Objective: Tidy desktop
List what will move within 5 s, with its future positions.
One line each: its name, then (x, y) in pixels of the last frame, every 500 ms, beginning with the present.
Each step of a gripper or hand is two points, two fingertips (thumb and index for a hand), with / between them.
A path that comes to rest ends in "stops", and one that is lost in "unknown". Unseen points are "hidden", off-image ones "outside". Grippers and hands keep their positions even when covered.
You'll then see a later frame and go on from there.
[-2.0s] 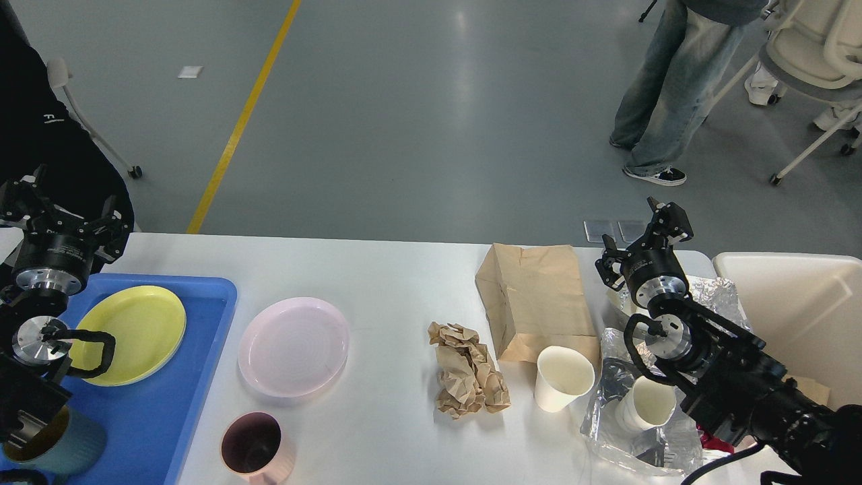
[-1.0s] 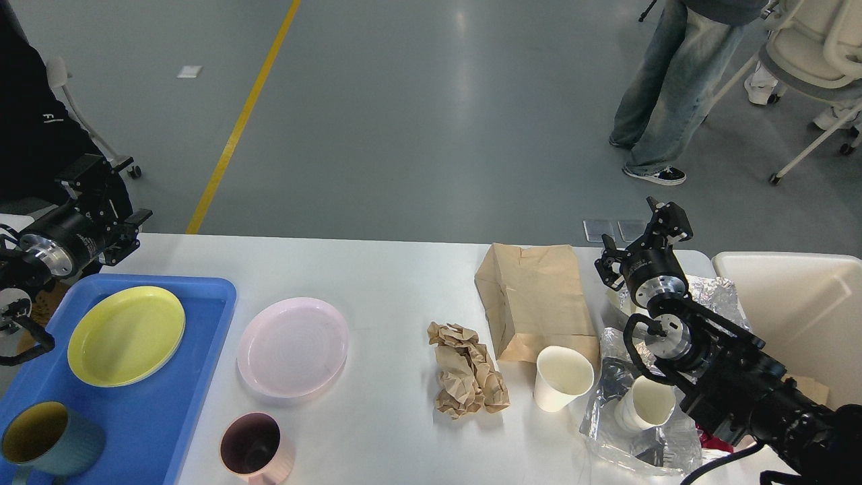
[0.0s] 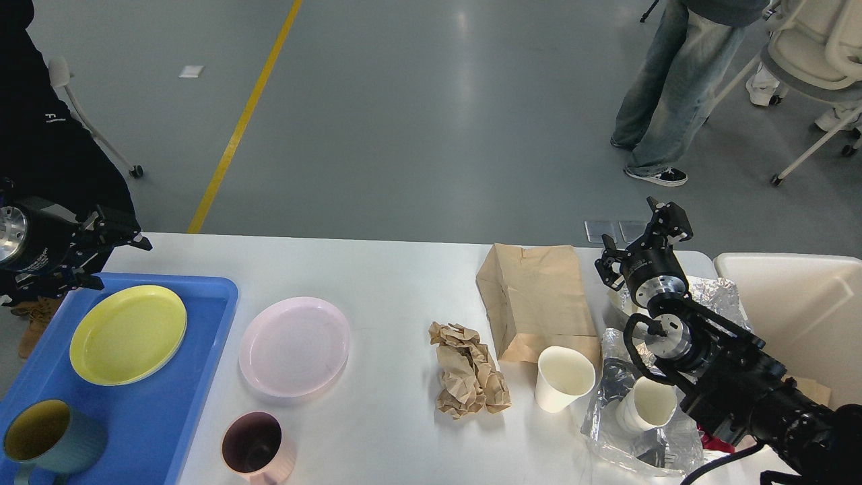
pink mug: (257, 451) (257, 451) (257, 451) (257, 451) (258, 452) (262, 452) (266, 436) (235, 400) (135, 395) (130, 406) (133, 417)
robot's left gripper: (145, 244)/(100, 278) (193, 273)/(140, 299) (200, 346)/(136, 352) (221, 409)/(157, 404) (249, 436)/(190, 425) (265, 461)/(227, 453) (252, 459)/(252, 459) (218, 400)/(218, 400) (101, 399)/(101, 399) (94, 415)/(94, 415) (100, 428)/(100, 428)

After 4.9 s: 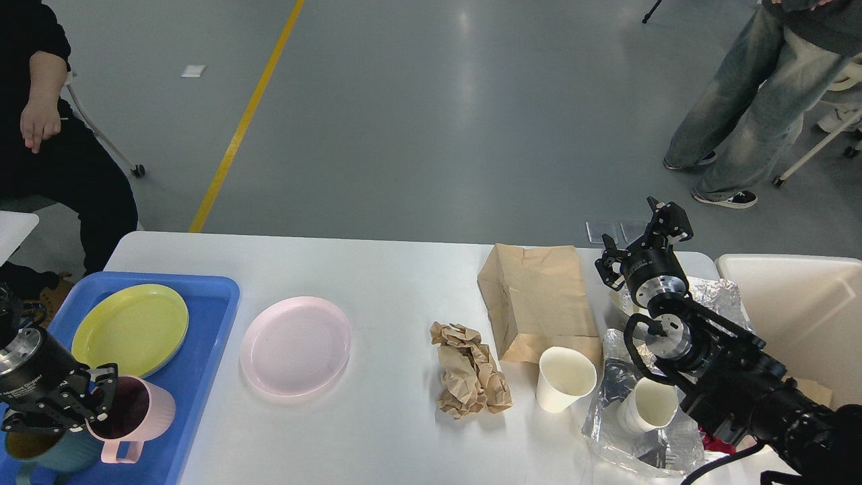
robot's left gripper: (101, 426)/(101, 426) (119, 431)/(97, 440) (127, 426)/(62, 452) (84, 357)/(11, 379) (128, 282)/(55, 284) (207, 330)/(144, 330) (268, 326)/(215, 334) (260, 354)/(206, 360) (248, 348)/(196, 363) (241, 349)/(191, 371) (232, 330)/(184, 357)

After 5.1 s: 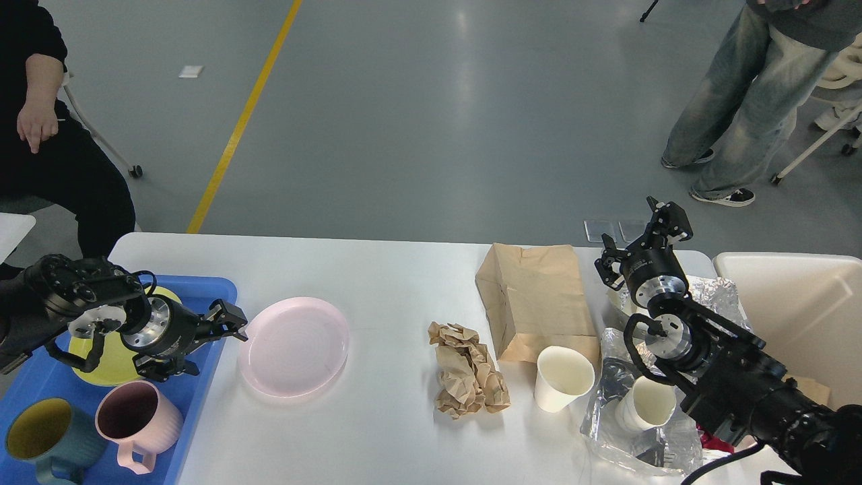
robot's left gripper: (237, 332)/(191, 360) (241, 332)/(197, 363) (252, 349)/(203, 375) (251, 345)/(204, 372) (251, 346)/(205, 375) (241, 337)/(203, 375) (237, 336)/(200, 375) (231, 324)/(189, 361) (238, 330)/(198, 367) (261, 345)/(225, 386) (253, 353)/(217, 395)

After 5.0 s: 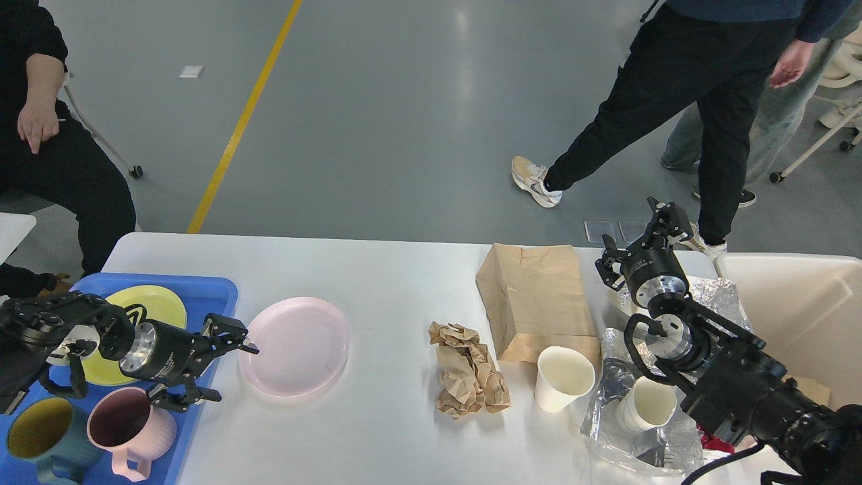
pink plate: (295, 348) (295, 348) (295, 348) (295, 348) (295, 348) (295, 348) (294, 349) (289, 347) (272, 306) (172, 269) (69, 305)
human hand on the left: (24, 143)/(35, 154) (1, 170)/(12, 183) (1, 202)/(11, 211) (1, 203)/(12, 212) (1, 197)/(12, 206) (3, 165)/(8, 177) (16, 153)/(25, 170) stops
robot's left gripper: (253, 353)/(217, 395) (249, 359)/(223, 390) (250, 369)/(231, 392) (237, 359)/(217, 380) (250, 363)/(238, 376) (254, 377)/(243, 390) (250, 386)/(248, 388) (245, 392)/(245, 392) (248, 333)/(248, 333) (146, 309)/(146, 309) (24, 345)/(24, 345)

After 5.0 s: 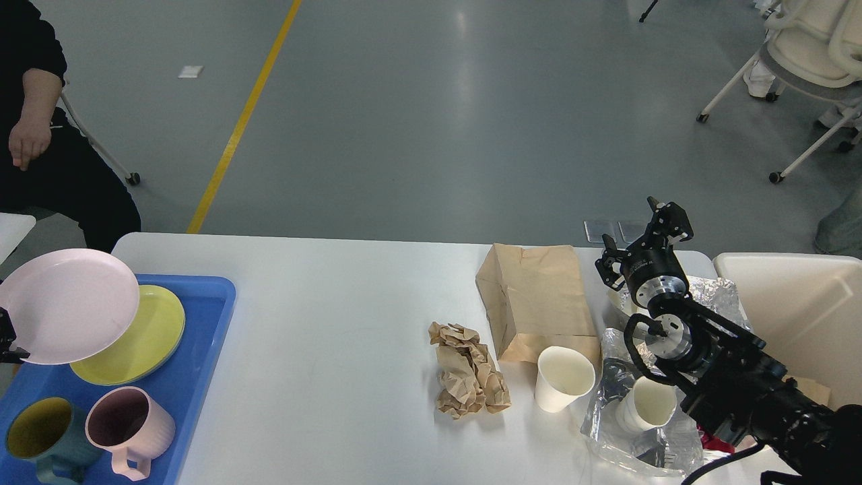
pink plate: (66, 306) (92, 310) (118, 314) (130, 322) (130, 329) stops
robot's left gripper: (23, 346)/(23, 346) (50, 371)/(50, 371) (73, 363)/(71, 365) (97, 347)/(74, 374) (63, 317)/(24, 364) (66, 193)/(66, 246) outside/(20, 149) outside/(47, 157) outside/(65, 152) (41, 153)/(107, 181) (62, 174)/(127, 195)

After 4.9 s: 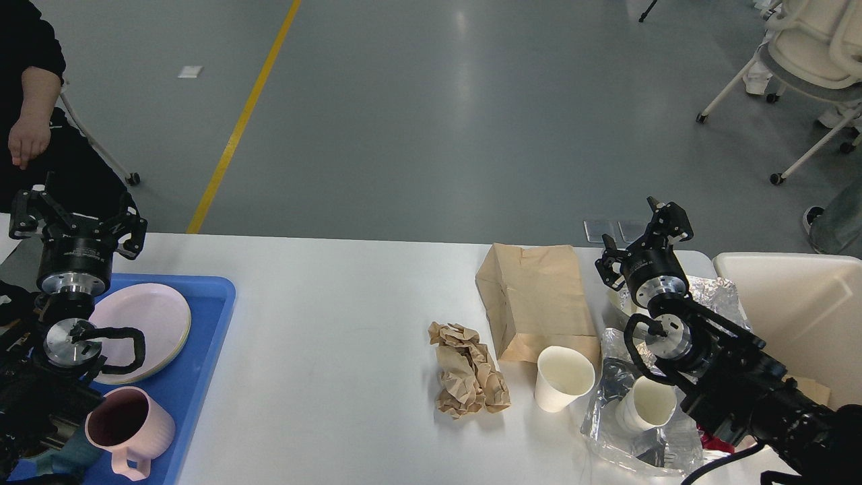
robot's left gripper: (69, 177)/(133, 199) (42, 199)/(113, 207) stops
robot's right gripper: (647, 194)/(606, 229) (647, 194)/(606, 229) (647, 194)/(606, 228) (647, 194)/(606, 228) (647, 194)/(606, 229) (647, 194)/(606, 229) (647, 194)/(606, 229) (647, 194)/(607, 229) (668, 193)/(626, 228) (673, 185)/(631, 219) (707, 177)/(662, 212)

